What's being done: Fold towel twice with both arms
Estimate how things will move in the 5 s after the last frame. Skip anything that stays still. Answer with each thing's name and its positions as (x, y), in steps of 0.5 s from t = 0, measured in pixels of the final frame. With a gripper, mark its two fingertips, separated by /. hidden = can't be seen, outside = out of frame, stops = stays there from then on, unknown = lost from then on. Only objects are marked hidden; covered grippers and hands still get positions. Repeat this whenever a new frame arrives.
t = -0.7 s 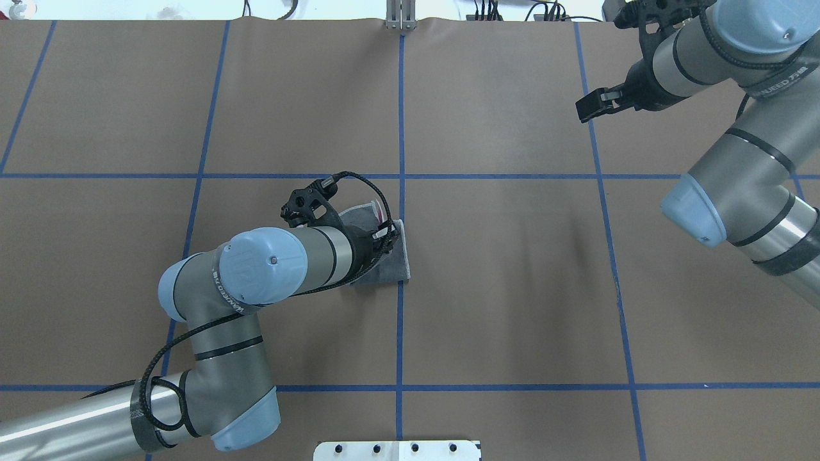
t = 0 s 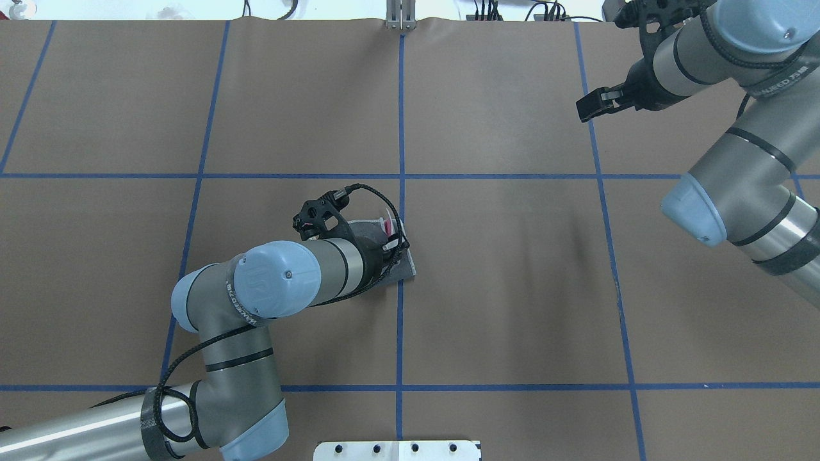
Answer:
robot's left gripper: (398, 254)/(398, 254) (402, 259)/(403, 258) (402, 255)/(407, 252) (390, 261)/(423, 241) (370, 256)/(417, 237) (277, 213)/(335, 212) (97, 137)/(158, 155) outside outside outside outside
robot's right gripper: (583, 117)/(633, 106) (583, 117)/(633, 105) (583, 117)/(632, 106) (583, 117)/(633, 105) (597, 112)/(648, 101) (674, 97)/(727, 88) (812, 110)/outside outside outside outside outside

